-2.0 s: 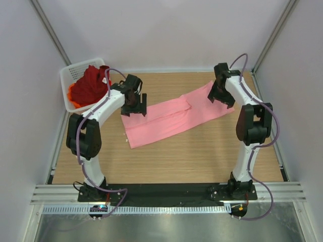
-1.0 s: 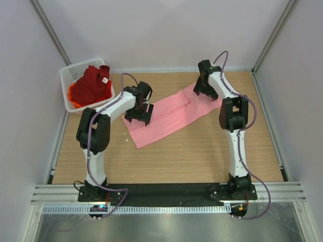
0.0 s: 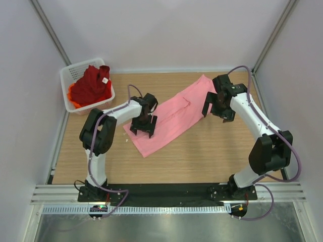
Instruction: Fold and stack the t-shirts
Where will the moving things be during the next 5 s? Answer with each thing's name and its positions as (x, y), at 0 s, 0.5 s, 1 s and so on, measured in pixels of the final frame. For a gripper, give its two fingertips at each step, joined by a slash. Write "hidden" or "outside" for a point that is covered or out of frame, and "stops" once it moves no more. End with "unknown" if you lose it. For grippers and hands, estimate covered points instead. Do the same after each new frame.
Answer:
pink t-shirt: (173, 115) (176, 124) (180, 130) (170, 127) stops
robot's left gripper: (138, 135)/(150, 137) (153, 160)/(167, 162) (156, 140)/(172, 142) (137, 138)/(153, 137) (130, 145)/(145, 140) (130, 160)/(139, 156) (131, 167)/(139, 163) (136, 171)/(142, 167) (137, 171)/(141, 169) (135, 170)/(143, 166) (134, 169)/(139, 167)
robot's right gripper: (206, 116)/(223, 121) (198, 100)/(213, 104) (193, 101)/(206, 103) (167, 97)/(181, 95) (168, 88)/(184, 89) (182, 138)/(195, 141) (181, 173)/(192, 177) (179, 170)/(186, 175) (178, 172)/(184, 176) stops

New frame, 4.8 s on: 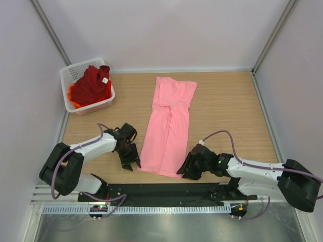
pink t-shirt: (169, 127) (169, 127) (170, 124) (171, 116) (171, 112) (171, 111) (171, 109) stops
robot's left gripper: (133, 170)/(140, 167) (137, 169)/(140, 168) (142, 159)/(142, 159) (153, 135)/(153, 135) (151, 114)/(151, 114) (154, 110)/(154, 110) (155, 112)/(155, 112) (155, 109)/(155, 109) (155, 109)/(155, 109) (155, 107)/(155, 107) (152, 108)/(157, 106)
robot's right gripper: (177, 173)/(183, 177) (176, 172)/(181, 176) (182, 170)/(182, 170) (187, 143)/(187, 143) (185, 124)/(185, 124) (185, 118)/(185, 118) (187, 116)/(187, 116) (188, 115)/(188, 115) (188, 114)/(188, 114) (189, 112)/(189, 112) (188, 107)/(192, 110)

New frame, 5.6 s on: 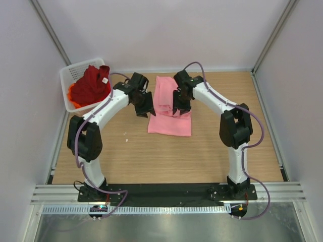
robot's left gripper: (149, 117)/(155, 115) (155, 130)/(160, 129) (154, 132)/(159, 131) (156, 133)/(161, 132) (156, 124)/(162, 123) (155, 126)/(160, 125) (152, 132)/(158, 131) (150, 131)/(157, 129) (147, 133)/(157, 130) (147, 137)/(156, 134) (145, 138)/(154, 134)
robot's right gripper: (175, 113)/(181, 114) (177, 117)/(180, 117) (174, 115)/(180, 115) (172, 101)/(180, 102) (183, 101)/(194, 102) (164, 116)/(177, 116) (165, 111)/(176, 110) (170, 102)/(185, 102) (187, 124)/(199, 127) (188, 132)/(199, 137) (189, 132)/(195, 137)

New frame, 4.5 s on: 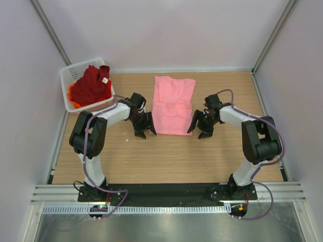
pink t-shirt: (173, 106) (173, 106) (176, 113) (179, 121) stops
robot's left gripper: (147, 137)/(156, 134) (144, 138)/(154, 134) (141, 142)/(150, 138) (145, 140)/(154, 136) (155, 121)/(163, 118) (155, 123)/(162, 121) (156, 121)/(160, 120) (145, 126)/(157, 123) (148, 150)/(158, 147) (154, 144)/(162, 142) (157, 144)/(164, 142)
robot's right gripper: (188, 132)/(199, 137) (189, 132)/(195, 136) (192, 143)/(192, 143) (197, 143)/(206, 148) (197, 121)/(202, 123) (196, 120)/(201, 122) (193, 115)/(195, 116) (196, 122)/(210, 127) (198, 145)/(208, 149) (198, 142)/(205, 145) (196, 142)/(203, 145)

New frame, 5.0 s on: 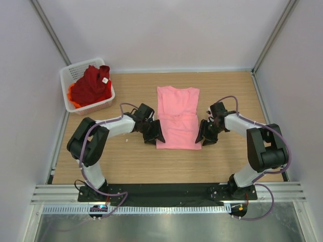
pink t-shirt: (178, 118) (178, 118) (178, 118) (178, 118) (178, 120) (176, 123) (175, 122) (174, 114) (173, 113) (173, 111) (173, 109)
robot's left gripper: (157, 144)/(165, 142) (159, 144)/(164, 142) (155, 144)/(163, 142) (159, 143)/(164, 141) (163, 143)/(163, 143) (158, 154)/(158, 154) (159, 137)/(159, 137) (157, 115)/(157, 115) (159, 111)/(159, 111) (158, 107)/(158, 107) (159, 105)/(159, 105)
robot's right gripper: (196, 142)/(203, 145) (193, 142)/(199, 144) (193, 142)/(198, 144) (193, 142)/(198, 144) (194, 143)/(194, 143) (194, 148)/(194, 148) (193, 136)/(193, 136) (189, 116)/(189, 116) (190, 110)/(190, 110) (188, 107)/(188, 107) (186, 104)/(186, 104)

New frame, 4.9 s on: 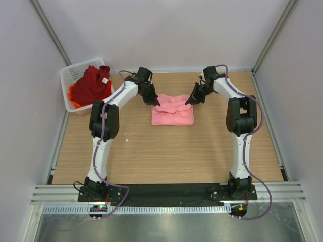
pink t-shirt: (173, 110) (173, 108) (173, 107) (173, 107) (173, 107) (173, 107) (173, 107) (172, 117) (171, 125) stops
robot's left gripper: (159, 105)/(159, 105) (157, 102)/(160, 100) (144, 100)/(151, 96) (141, 119)/(148, 116) (141, 118)/(148, 115) (145, 114)/(151, 111) (161, 111)/(164, 110) (158, 122)/(160, 121) (153, 136)/(156, 135) (154, 112)/(157, 111) (151, 114)/(153, 113)
robot's right gripper: (186, 105)/(186, 105) (184, 98)/(188, 101) (182, 98)/(195, 101) (171, 110)/(184, 109) (168, 102)/(180, 101) (170, 91)/(183, 90) (182, 102)/(188, 102) (184, 116)/(189, 117) (186, 126)/(194, 129) (183, 111)/(184, 112) (185, 109)/(187, 110)

